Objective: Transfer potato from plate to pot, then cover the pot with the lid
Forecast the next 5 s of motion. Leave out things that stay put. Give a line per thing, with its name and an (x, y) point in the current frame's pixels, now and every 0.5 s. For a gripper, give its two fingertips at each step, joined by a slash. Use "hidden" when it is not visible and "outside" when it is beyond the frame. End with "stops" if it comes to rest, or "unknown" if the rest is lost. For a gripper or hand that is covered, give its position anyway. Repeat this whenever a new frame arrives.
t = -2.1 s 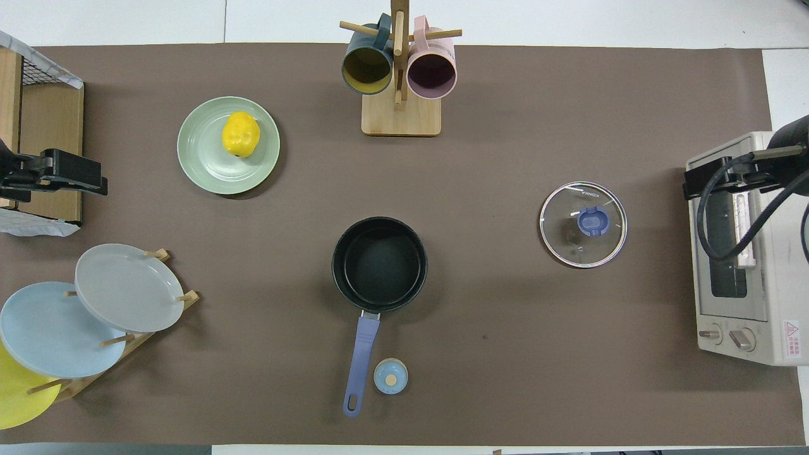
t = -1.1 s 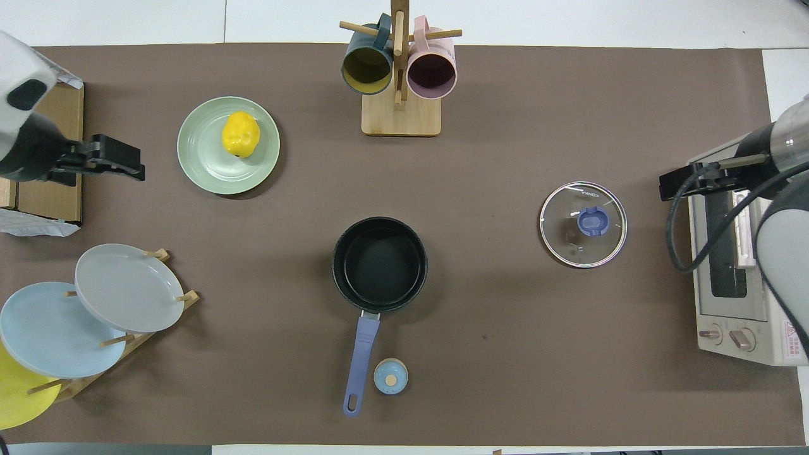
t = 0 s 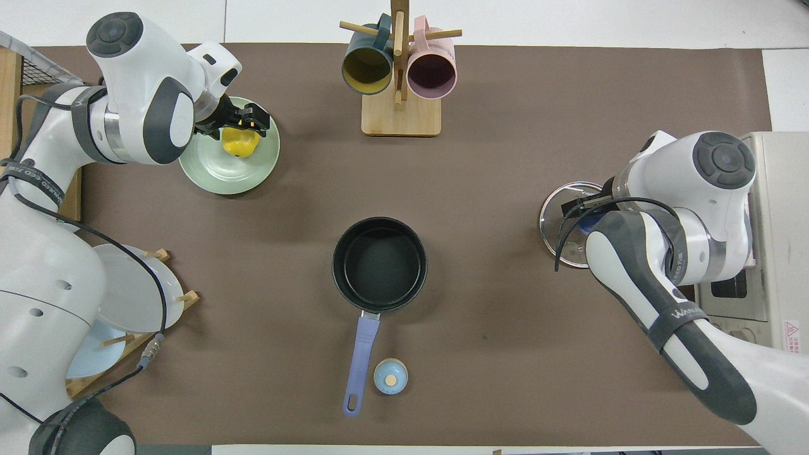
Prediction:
yellow potato: (240, 134) (238, 133) (250, 146) (364, 241) (370, 267) hidden hidden (371, 276) stops
glass lid with blue knob: (583, 225) (583, 225) (582, 225) (577, 225) (575, 219) (573, 205) (552, 211) (525, 214) (455, 231) (380, 259) (378, 263)
robot's left gripper: (261, 130)/(218, 134) (253, 131)/(225, 133) (255, 131)/(220, 138) (383, 239)/(350, 247) (386, 259)/(357, 267) (395, 267)/(367, 274) (396, 268)/(367, 275) (378, 239)/(329, 250) (211, 173)/(145, 181) (109, 172)/(40, 175) (99, 180)/(27, 183)
robot's right gripper: (614, 203)/(570, 212) (604, 206)/(561, 216) (603, 212)/(564, 221) (596, 214)/(567, 222) (597, 203)/(567, 212) (596, 188)/(560, 198) (573, 194)/(537, 203) (556, 197)/(520, 204) (457, 225)/(420, 229) (394, 254)/(359, 258) (396, 256)/(362, 261)

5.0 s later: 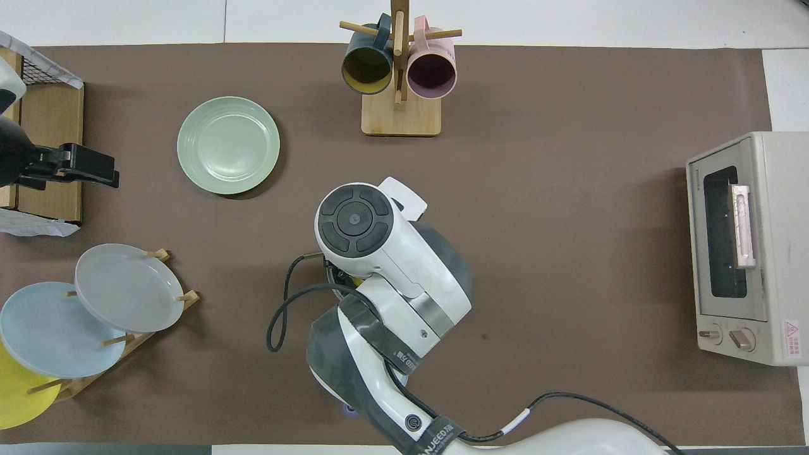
robot's left gripper: (99, 180)/(28, 183) (84, 194)/(9, 198) (87, 196)/(12, 199) (88, 197)/(13, 200) (91, 198)/(17, 201) stops
robot's right gripper: (396, 256)/(362, 261) (396, 257)/(362, 261) (396, 256)/(362, 261) (394, 255)/(360, 259) (401, 251)/(352, 258) (434, 217)/(377, 219) (544, 192)/(477, 192) (680, 206)/(608, 212) (714, 210)/(644, 214) (738, 209)/(668, 209) (742, 209)/(671, 209)

